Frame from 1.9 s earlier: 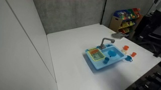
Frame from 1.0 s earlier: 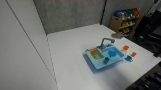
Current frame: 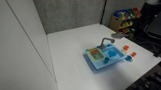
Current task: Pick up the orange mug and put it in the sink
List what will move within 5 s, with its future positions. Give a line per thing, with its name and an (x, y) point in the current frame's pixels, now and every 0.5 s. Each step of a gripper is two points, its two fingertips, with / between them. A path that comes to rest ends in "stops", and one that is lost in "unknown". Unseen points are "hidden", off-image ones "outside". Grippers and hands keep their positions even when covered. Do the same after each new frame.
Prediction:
gripper: (141, 29)/(133, 33) (141, 33)/(132, 35) (139, 34)/(130, 35) (136, 35)/(128, 35) (136, 35)/(128, 35) (138, 35)/(129, 35) (137, 38)/(128, 38) (134, 41)/(126, 40) (132, 45)/(124, 45) (131, 45)/(123, 45) (130, 45)/(123, 45)

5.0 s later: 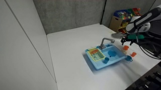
orange mug: (126, 48) (126, 48) (126, 48) (126, 48) (126, 48) (126, 47) (127, 45) (129, 45) (130, 45) (129, 46) (126, 47)
gripper: (130, 45)/(123, 45) (129, 46)/(122, 45) (129, 46)/(122, 45) (131, 48)/(123, 47) (128, 49)/(124, 48) (128, 48)/(123, 48) (129, 46)/(125, 45) (132, 45)/(127, 45) (133, 46)/(128, 46) (132, 46)/(127, 47) (127, 46)/(123, 47)

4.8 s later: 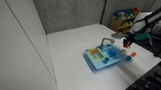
orange mug: (127, 46) (124, 48) (122, 49) (121, 51) (120, 52) (119, 52) (117, 54) (116, 55) stops
gripper: (129, 46)/(125, 47) (125, 48)/(121, 49) (124, 50)/(120, 51) (122, 50)/(118, 52) (121, 51)/(118, 53) (120, 52)/(117, 53) (119, 53)/(116, 54) (119, 53)/(115, 55) (120, 51)/(115, 53) (124, 48)/(119, 50) (131, 47)/(124, 48)

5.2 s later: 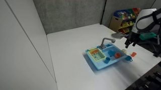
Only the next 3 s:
gripper: (133, 46)/(127, 48) (138, 43)/(130, 45) (138, 44)/(130, 46) (137, 44)/(130, 46) (141, 38)/(134, 41) (149, 30)/(141, 33) (155, 27)/(148, 30)

